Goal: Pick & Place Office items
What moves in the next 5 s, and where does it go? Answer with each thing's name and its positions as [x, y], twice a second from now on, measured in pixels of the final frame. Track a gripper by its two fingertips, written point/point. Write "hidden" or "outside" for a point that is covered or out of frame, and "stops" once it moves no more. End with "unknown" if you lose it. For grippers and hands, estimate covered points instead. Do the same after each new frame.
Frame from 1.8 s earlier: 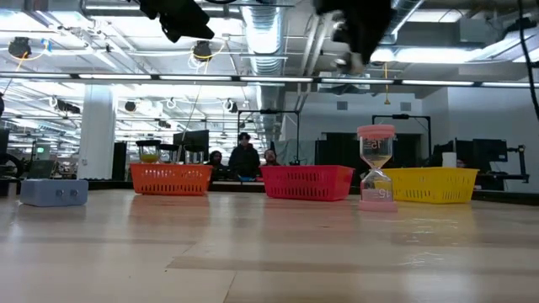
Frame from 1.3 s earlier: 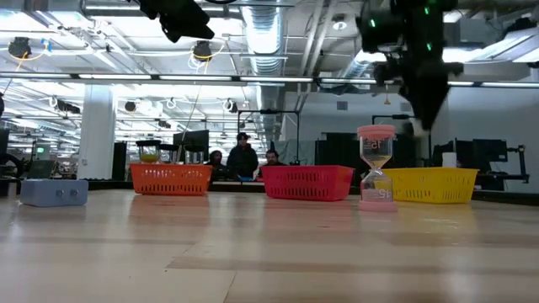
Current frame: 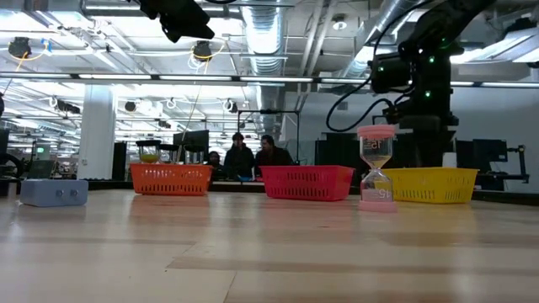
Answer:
pink hourglass: [376, 168] [376, 168] [376, 168] [376, 168] [376, 168] [373, 168] [349, 168] [315, 168] [298, 167] [295, 167] [293, 167]
robot's left gripper: [213, 36]/[208, 23] [213, 36]/[208, 23] [213, 36]/[208, 23] [210, 55]/[206, 42] [213, 66]/[209, 54] [215, 65]/[211, 52] [216, 62]/[212, 50] [216, 62]/[213, 49] [216, 62]/[213, 49] [212, 71]/[208, 56] [209, 77]/[206, 61]
robot's right gripper: [425, 170]/[433, 166] [412, 140]/[420, 139] [395, 71]/[395, 85] [402, 63]/[390, 84] [419, 147]/[416, 154] [396, 212]/[402, 205] [347, 202]/[356, 198] [297, 205]/[307, 202] [280, 204]/[291, 200] [277, 201]/[288, 197] [287, 202]/[296, 198]

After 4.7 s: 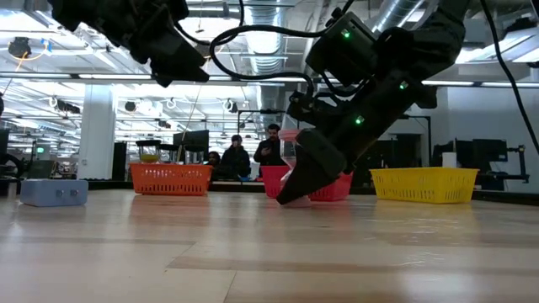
pink hourglass: [294, 167] [293, 167] [293, 167] [293, 167] [293, 167] [293, 167] [293, 156] [267, 147] [225, 145] [182, 142] [182, 152]
robot's left gripper: [208, 79]/[204, 65] [212, 74]/[208, 58] [256, 95]/[254, 80] [295, 118]/[301, 110] [299, 136]/[308, 124] [299, 147]/[307, 137] [301, 144]/[306, 137] [267, 101]/[274, 93] [198, 107]/[208, 101] [188, 124]/[199, 121] [182, 133]/[194, 133]
robot's right gripper: [278, 201]/[288, 197] [297, 181]/[304, 179] [361, 134]/[359, 139] [392, 135]/[388, 144] [403, 141]/[398, 149] stops

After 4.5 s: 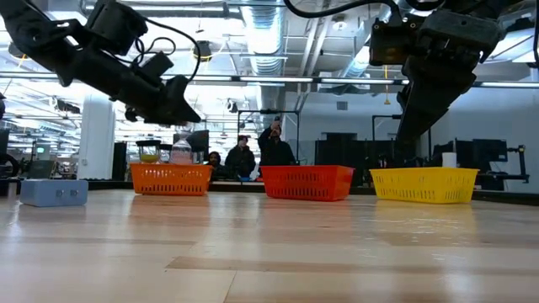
pink hourglass: [182, 142] [182, 152] [181, 161] [179, 166] stops
large white power adapter: [54, 193] [54, 193] [54, 193] [54, 193] [54, 193] [54, 193] [54, 193] [54, 193] [54, 193] [60, 193] [65, 191]
robot's left gripper: [188, 124]/[199, 121] [182, 133]/[194, 133] [184, 136]/[198, 135] [192, 107]/[203, 103] [214, 48]/[215, 33] [219, 72]/[205, 62] [95, 143]/[55, 141] [72, 165]/[15, 167] [65, 184]/[6, 191] [93, 190]/[35, 199] [76, 201]/[20, 208]
robot's right gripper: [402, 141]/[398, 150] [402, 141]/[398, 150] [402, 141]/[398, 150] [399, 140]/[396, 149] [397, 138]/[394, 148] [394, 138]/[392, 147] [384, 140]/[385, 149] [383, 137]/[383, 147] stops

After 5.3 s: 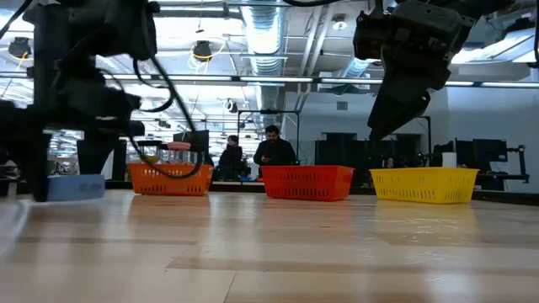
large white power adapter: [72, 188] [153, 130] [203, 93] [222, 71] [222, 60] [224, 54] [226, 50] [227, 52] [239, 70] [287, 87] [392, 91]
robot's left gripper: [84, 195]/[41, 200] [168, 145]/[141, 142] [229, 97]/[211, 78] [239, 88]/[222, 67] [237, 80]/[218, 54] [241, 72]/[221, 45] [243, 68]/[224, 41] [244, 69]/[224, 40] [249, 68]/[227, 37] [257, 61]/[248, 36] [248, 19]/outside
robot's right gripper: [370, 127]/[372, 140] [342, 116]/[331, 118] [312, 0]/outside [253, 32]/[239, 16] [234, 74]/[218, 47] [228, 72]/[211, 45] [219, 62]/[211, 48] [219, 63]/[211, 50] [227, 75]/[219, 64] [269, 103]/[258, 93] [387, 108]/[378, 104]

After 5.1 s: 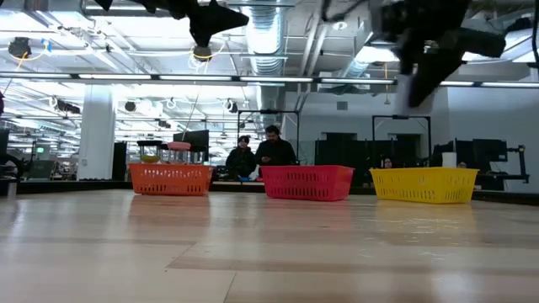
large white power adapter: [416, 92] [425, 116] [423, 161] [413, 180] stops
robot's left gripper: [248, 20]/outside [248, 22]/outside [248, 22]/outside [248, 22]/outside [248, 22]/outside [246, 11]/outside outside outside [44, 48]/outside outside outside
robot's right gripper: [407, 107]/[399, 102] [417, 126]/[415, 121] [419, 169]/[416, 163] [429, 188]/[423, 179] [409, 153]/[406, 146] [387, 93]/[384, 98] [354, 51]/[343, 68] [341, 75]/[328, 90] [335, 75]/[325, 90] [343, 76]/[330, 91] [344, 76]/[329, 90]

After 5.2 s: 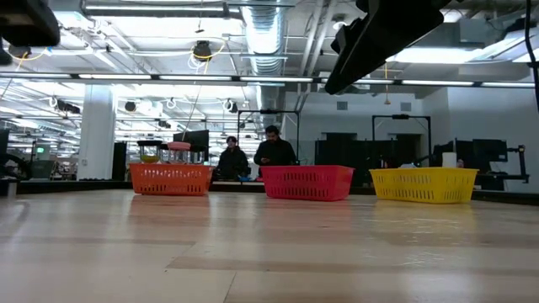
white wall charger: hidden hidden hidden hidden hidden hidden [259, 98] [261, 72] [261, 45] [261, 39] [263, 36]
robot's left gripper: outside outside outside outside outside [81, 195]/outside [235, 142]/[209, 161] [260, 72]/[247, 59] [259, 71]/[244, 54] [259, 64]/[243, 45] [261, 62]/[245, 42]
robot's right gripper: [344, 77]/[329, 90] [345, 76]/[330, 90] [345, 76]/[330, 90] [345, 76]/[330, 90] [345, 76]/[330, 90] [344, 76]/[329, 90] [354, 85]/[327, 88] [332, 74]/[309, 57] [306, 40]/[293, 15] [282, 46]/[269, 23] [267, 29]/[252, 17]

